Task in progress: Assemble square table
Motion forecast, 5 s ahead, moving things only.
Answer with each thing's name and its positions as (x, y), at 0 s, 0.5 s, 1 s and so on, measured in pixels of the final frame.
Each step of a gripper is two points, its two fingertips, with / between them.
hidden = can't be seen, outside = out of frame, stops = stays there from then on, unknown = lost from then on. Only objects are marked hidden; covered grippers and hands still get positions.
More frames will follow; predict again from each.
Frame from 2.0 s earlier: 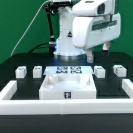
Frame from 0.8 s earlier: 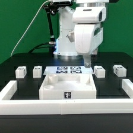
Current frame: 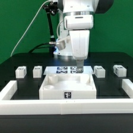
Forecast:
white square tabletop: (68, 87) (68, 87) (68, 87) (68, 87) (67, 87) (68, 87) (76, 88) (85, 89) (93, 91) (103, 93) (103, 93)
gripper: (80, 72)/(79, 67) (78, 73)/(77, 69) (75, 75)/(75, 70) (72, 81)/(74, 76) (73, 80)/(74, 77) (73, 79)/(73, 79) (78, 80)/(78, 79) (86, 81)/(86, 80) (92, 82)/(91, 81) (102, 84)/(102, 83) (102, 86)/(101, 82)

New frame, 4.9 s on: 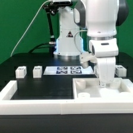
gripper: (102, 85)/(101, 83) (103, 88)/(100, 80) (102, 76)/(103, 69) (104, 68)/(109, 63) (102, 65)/(117, 62) (110, 64)/(127, 62) (110, 63)/(128, 62) (113, 63)/(130, 61) (111, 64)/(127, 63) (112, 68)/(128, 67) (114, 70)/(126, 69)

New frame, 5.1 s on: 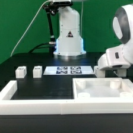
white table leg with tags: (120, 71) (121, 71) (118, 59) (118, 54) (119, 53) (120, 54) (122, 60) (123, 61) (124, 63) (125, 65) (125, 69)
gripper: (115, 70)/(125, 69) (117, 70)/(123, 69) (114, 57)/(121, 56) (113, 53)/(121, 52) (114, 55)/(122, 53) (115, 55)/(123, 54) (116, 61)/(125, 59) (118, 61)/(127, 59) (119, 65)/(129, 64) (120, 66)/(129, 64) (119, 71)/(129, 69)

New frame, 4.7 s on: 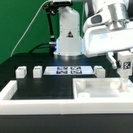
white table leg with tags: (125, 66) (125, 71) (126, 76) (127, 80) stops
gripper: (119, 68)/(129, 66) (120, 75)/(130, 74) (121, 78)/(131, 77) (121, 83)/(131, 81) (119, 84)/(132, 81) (114, 84)/outside (116, 75)/outside (118, 77)/outside (118, 75)/outside (116, 76)/outside (114, 76)/outside

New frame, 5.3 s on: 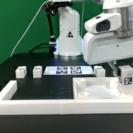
gripper: (119, 75)/(132, 73) (120, 75)/(131, 73) (120, 74)/(132, 74) (123, 73)/outside (123, 73)/outside (118, 73)/outside (117, 75)/outside (119, 77)/outside (122, 77)/outside (122, 77)/(132, 74) (120, 77)/(132, 76)

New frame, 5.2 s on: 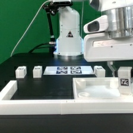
gripper: (120, 77)/(131, 77) (122, 76)/(131, 78) (120, 76)/outside (116, 76)/outside (117, 77)/outside (118, 78)/outside (122, 78)/(132, 76) (122, 78)/(132, 76) (120, 77)/(132, 77) (119, 77)/(129, 77) (119, 76)/(127, 77)

